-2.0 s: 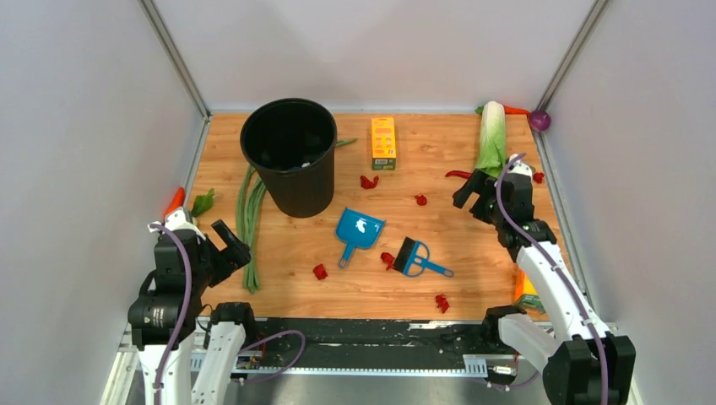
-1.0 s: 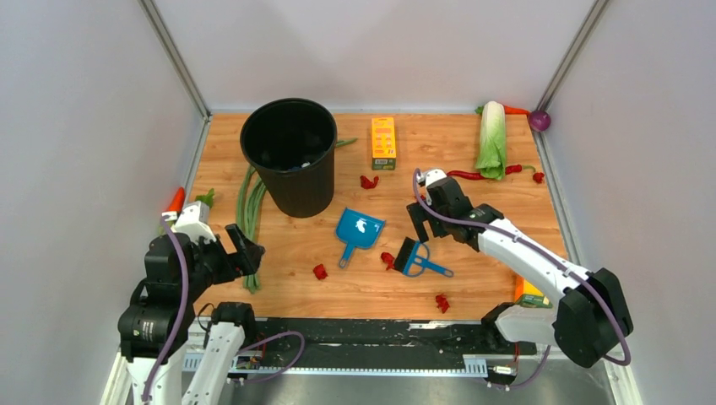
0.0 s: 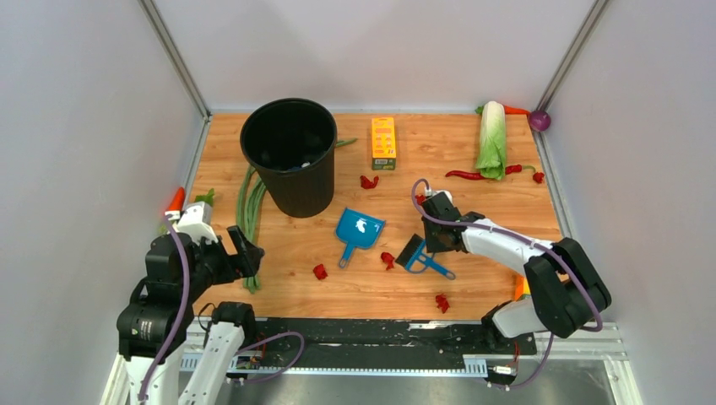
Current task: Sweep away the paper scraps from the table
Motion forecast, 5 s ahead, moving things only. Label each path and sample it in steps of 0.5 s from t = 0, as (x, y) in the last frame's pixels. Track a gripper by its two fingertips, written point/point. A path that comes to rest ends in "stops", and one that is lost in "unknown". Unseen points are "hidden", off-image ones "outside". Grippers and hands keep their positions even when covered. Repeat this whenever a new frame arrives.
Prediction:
blue hand brush: (420, 256) (411, 238) (391, 191) (344, 184) (324, 186) (320, 181) (321, 151) (323, 105) (325, 96) stops
robot's left gripper: (231, 255)/(263, 249) (233, 254)/(264, 247) (249, 223)/(278, 221) (286, 192)/(305, 189) (301, 188)/(315, 187) (313, 187)/(313, 187) (313, 157)/(313, 157) (315, 106)/(315, 106) (317, 97)/(317, 97) (320, 98)/(320, 98) (322, 98)/(322, 98)
robot's right gripper: (430, 248)/(436, 247) (427, 236)/(427, 236) (411, 181)/(411, 181) (352, 162)/(352, 162) (332, 165)/(332, 165) (321, 171)/(337, 165) (410, 114)/(423, 124) (407, 110)/(407, 114) (390, 99)/(391, 101) (377, 98)/(377, 100) (374, 100)/(374, 101)

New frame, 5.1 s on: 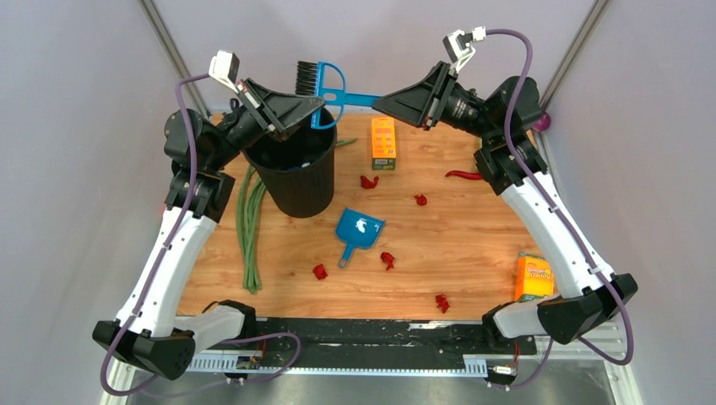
blue hand brush: (329, 95) (329, 97) (329, 100) (358, 107) (396, 126) (423, 146) (422, 153) (419, 154) (416, 156) (397, 175) (363, 207)
blue dustpan: (358, 233) (358, 233) (358, 233) (358, 233) (358, 233) (358, 233) (358, 233) (359, 233) (359, 234) (344, 229) (312, 224)
robot's left gripper: (322, 99)/(322, 99) (323, 101)/(323, 101) (323, 104)/(323, 104) (308, 120)/(320, 110) (298, 204)/(326, 206) (317, 243)/(339, 254) (324, 249)/(348, 260) (334, 252)/(352, 262) (343, 259)/(343, 259) (338, 247)/(338, 247) (302, 248)/(302, 248)
robot's right gripper: (374, 100)/(374, 101) (374, 101)/(374, 102) (374, 100)/(374, 100) (387, 107)/(387, 107) (428, 128)/(430, 129) (443, 143)/(444, 143) (440, 146)/(442, 146) (434, 147)/(436, 148) (433, 148)/(435, 148) (437, 150)/(439, 151) (408, 176)/(409, 176)

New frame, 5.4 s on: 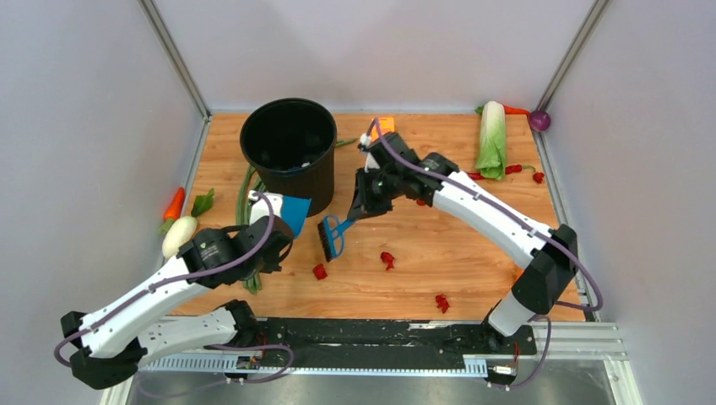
blue hand brush: (335, 235) (312, 274) (360, 246) (382, 230) (400, 204) (418, 224) (416, 238) (405, 235) (397, 233) (389, 233) (382, 236)
blue dustpan: (285, 220) (273, 220) (284, 225) (307, 243) (333, 253) (356, 267) (364, 271) (367, 268) (365, 265) (366, 267) (361, 269)
compact red paper scrap: (320, 272) (320, 272) (363, 249) (382, 239) (383, 238) (383, 238) hidden hidden hidden hidden hidden
crumpled red paper scrap: (387, 260) (387, 260) (387, 260) (392, 261) (403, 250) (403, 252) (403, 253) (399, 256) (394, 256) (384, 260) (376, 268)
robot's left gripper: (273, 255)/(273, 255) (267, 256)/(267, 256) (271, 261)/(271, 261) (289, 271)/(289, 271) (310, 275)/(310, 275) (330, 280)/(330, 280) (339, 281)/(339, 281) (336, 275)/(336, 275) (337, 276)/(337, 276) (335, 278)/(335, 278) (331, 279)/(331, 279)
robot's right gripper: (351, 216)/(352, 216) (322, 254)/(323, 254) (369, 233)/(370, 233) (393, 218)/(394, 217) (410, 194)/(411, 194) (425, 213)/(426, 213) (413, 226)/(414, 225) (404, 221)/(405, 221) (392, 219)/(394, 219) (382, 222)/(384, 221) (379, 226)/(381, 225)

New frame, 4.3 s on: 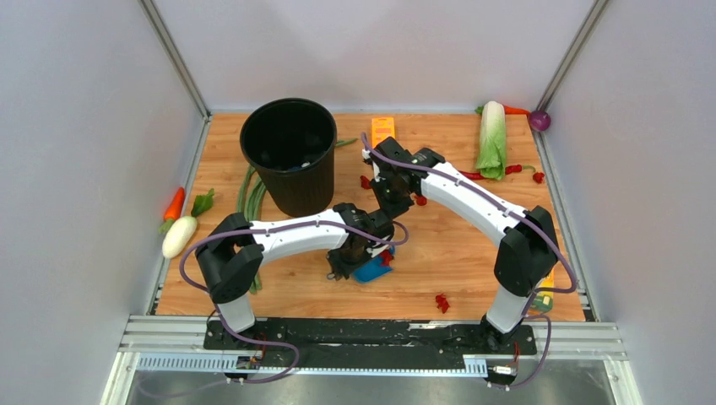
blue hand brush: (392, 233) (384, 235) (377, 236) (373, 230) (375, 220) (382, 209) (390, 203) (418, 184) (440, 174) stops
blue dustpan: (367, 266) (362, 269) (358, 269) (360, 261) (367, 246) (374, 230) (375, 223) (375, 216) (379, 206) (387, 191) (379, 168)
compact red paper scrap: hidden hidden hidden hidden hidden (365, 234) (366, 229) (365, 221) (369, 209) (380, 194) (372, 173)
crumpled red paper scrap: (386, 257) (378, 265) (366, 270) (358, 266) (360, 253) (367, 237) (369, 232) (368, 224) (372, 212) (383, 197) (377, 174)
robot's left gripper: (337, 276)/(337, 276) (332, 279)/(332, 279) (329, 278)/(329, 278) (332, 273)/(332, 273) (333, 264)/(333, 264) (342, 246)/(342, 246) (342, 242)/(342, 242) (340, 237)/(340, 237) (342, 224)/(342, 224) (357, 214)/(357, 214) (355, 205)/(355, 205)
robot's right gripper: (384, 220)/(386, 220) (381, 225)/(382, 225) (376, 225)/(377, 225) (370, 223)/(371, 223) (374, 213)/(375, 212) (391, 196)/(392, 196) (404, 187)/(405, 187) (431, 170)/(433, 170) (460, 173)/(462, 173) (461, 169)/(462, 170) (455, 171)/(456, 171)

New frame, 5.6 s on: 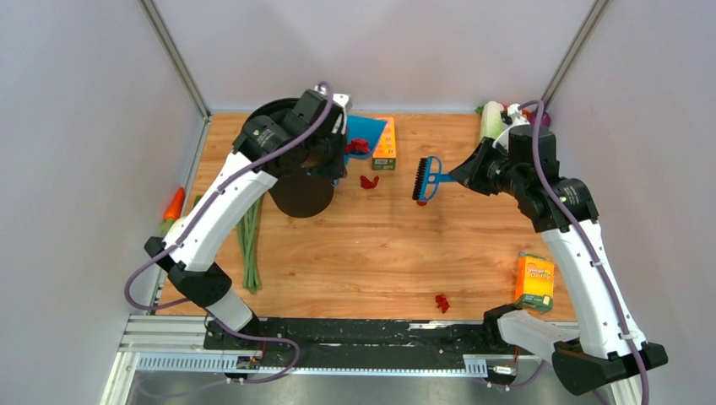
blue hand brush: (432, 179) (430, 181) (428, 182) (428, 182) (423, 181) (407, 179) (390, 176) (388, 188) (391, 207) (400, 227) (413, 187)
blue dustpan: (360, 140) (332, 129) (310, 117) (300, 102) (293, 98) (296, 119) (299, 139) (306, 148) (315, 156) (328, 172) (353, 211)
compact red paper scrap: (352, 147) (321, 137) (302, 134) hidden hidden hidden hidden hidden hidden hidden hidden
crumpled red paper scrap: (361, 145) (332, 135) (313, 130) hidden hidden hidden hidden hidden hidden hidden hidden
V-shaped red paper scrap: (369, 182) (369, 182) (369, 182) (369, 182) (369, 182) (369, 182) (369, 182) (371, 194) (374, 209) (377, 220) (378, 219)
robot's left gripper: (344, 174)/(344, 174) (324, 160)/(324, 160) (313, 151)/(313, 151) (309, 133)/(309, 133) (303, 116)/(303, 116) (300, 130)/(300, 130) (297, 178)/(297, 178) (296, 179)/(296, 179) (299, 191)/(299, 191) (311, 209)/(311, 209) (326, 237)/(326, 237)
robot's right gripper: (453, 173)/(455, 174) (451, 175)/(452, 175) (450, 177)/(451, 177) (450, 177)/(451, 177) (449, 176)/(451, 177) (435, 170)/(437, 170) (409, 163)/(410, 164) (397, 162)/(398, 162) (396, 190)/(397, 190) (416, 211)/(418, 211) (428, 169)/(430, 169)

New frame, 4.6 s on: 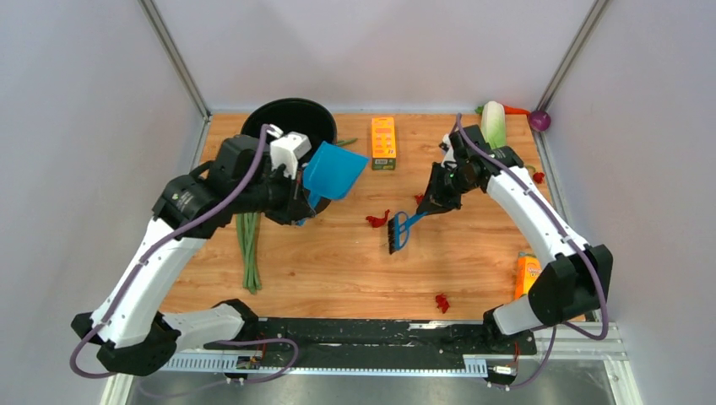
blue hand brush: (403, 229) (413, 187) (414, 189) (402, 196) (392, 203) hidden hidden hidden (366, 196) (376, 184) (386, 171)
blue dustpan: (331, 177) (352, 214) (337, 237) (341, 248) (347, 252) (351, 252) (352, 251) (348, 245) (351, 230) (357, 215) (362, 200)
robot's left gripper: (313, 212)/(313, 212) (325, 240)/(325, 240) (309, 258)/(309, 258) (315, 265)/(315, 265) (321, 268)/(321, 268) (327, 263)/(327, 263) (326, 263)/(326, 263) (322, 257)/(322, 257) (321, 240)/(321, 240) (329, 220)/(329, 220) (337, 208)/(337, 208)
robot's right gripper: (419, 211)/(420, 212) (428, 168)/(430, 168) (426, 173)/(427, 173) (409, 180)/(411, 180) (396, 187)/(398, 187) (378, 203)/(379, 202) (370, 206)/(371, 206) (366, 202)/(367, 201) (359, 189)/(360, 189) (371, 170)/(372, 170) (394, 156)/(395, 156)

